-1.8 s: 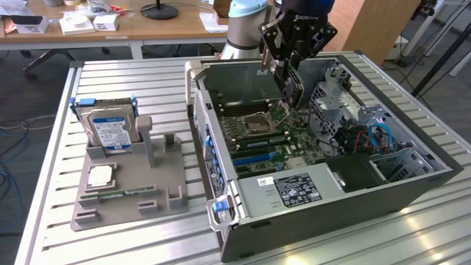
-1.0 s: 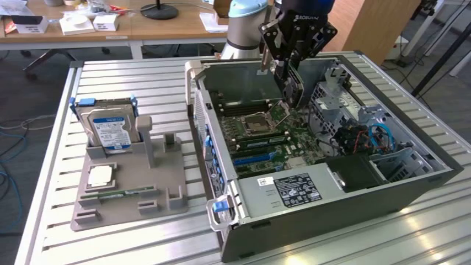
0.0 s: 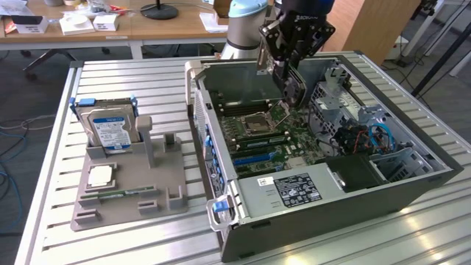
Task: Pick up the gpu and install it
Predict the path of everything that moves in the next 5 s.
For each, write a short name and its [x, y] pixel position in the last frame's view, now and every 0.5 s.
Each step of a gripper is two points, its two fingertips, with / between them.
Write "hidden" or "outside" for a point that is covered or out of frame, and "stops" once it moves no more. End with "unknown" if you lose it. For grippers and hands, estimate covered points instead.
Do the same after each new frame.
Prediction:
graphics card: [283, 76] [282, 75] [281, 74] [280, 74] [279, 74] [277, 73] [276, 73] [274, 73] [273, 73] stops

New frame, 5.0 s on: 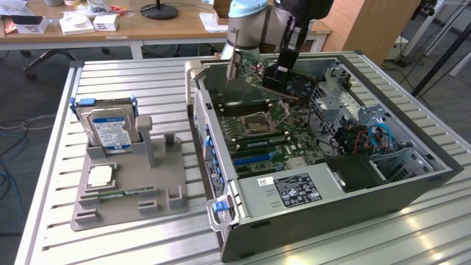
graphics card: [271, 75] [270, 76] [269, 77] [269, 78] [268, 79] [267, 80] [267, 81] [267, 81] [267, 82] stops

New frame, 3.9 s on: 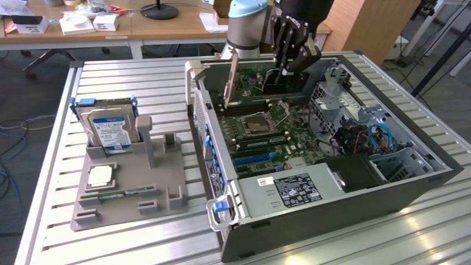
graphics card: [267, 82] [268, 83] [268, 85] [269, 87] [269, 89] [269, 91] [269, 93] [269, 96] [269, 98] [269, 100] [269, 102]
gripper: [276, 78]/[280, 83] [280, 78]/[284, 84] [280, 79]/[284, 84] [280, 80]/[283, 85] [279, 83]/[282, 88] [278, 87]/[281, 92] [277, 90]/[280, 96] [276, 94]/[279, 99] [276, 94]/[279, 100] [277, 96]/[280, 101] [278, 98]/[281, 104]

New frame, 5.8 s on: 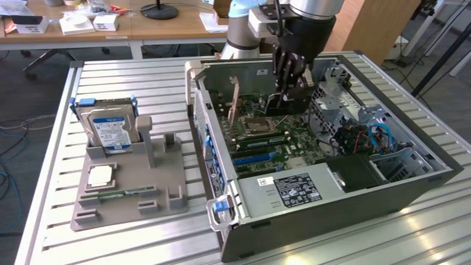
graphics card: [269, 105] [269, 107] [269, 109] [268, 112] [268, 115] [268, 118] [268, 121] [267, 124] [266, 127] [266, 130] [265, 131]
gripper: [279, 101]/[282, 107] [279, 103]/[282, 108] [279, 104]/[282, 110] [278, 108]/[281, 113] [277, 111]/[279, 117] [275, 114]/[278, 120] [274, 118]/[277, 123] [274, 121]/[276, 126] [273, 124]/[275, 129] [272, 126]/[274, 132] [271, 129]/[274, 134]

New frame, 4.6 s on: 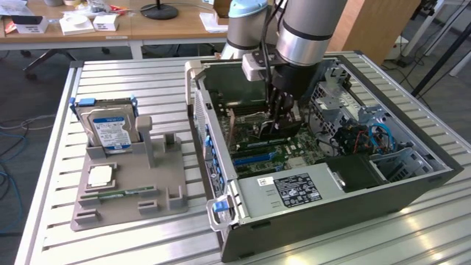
graphics card: [266, 130] [265, 132] [265, 133] [265, 134] [264, 136] [264, 137] [264, 138] stops
gripper: [272, 127]/[274, 133] [271, 129]/[273, 135] [271, 130]/[273, 136] [271, 131]/[274, 137] [271, 133]/[274, 138] [271, 134]/[274, 140] [270, 136]/[273, 142] stops

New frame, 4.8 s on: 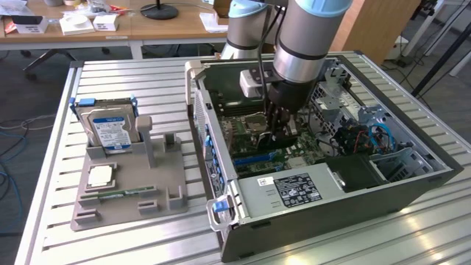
graphics card: [263, 141] [262, 141] [261, 142] [261, 142] [260, 143] [259, 143] [257, 143] [257, 143] stops

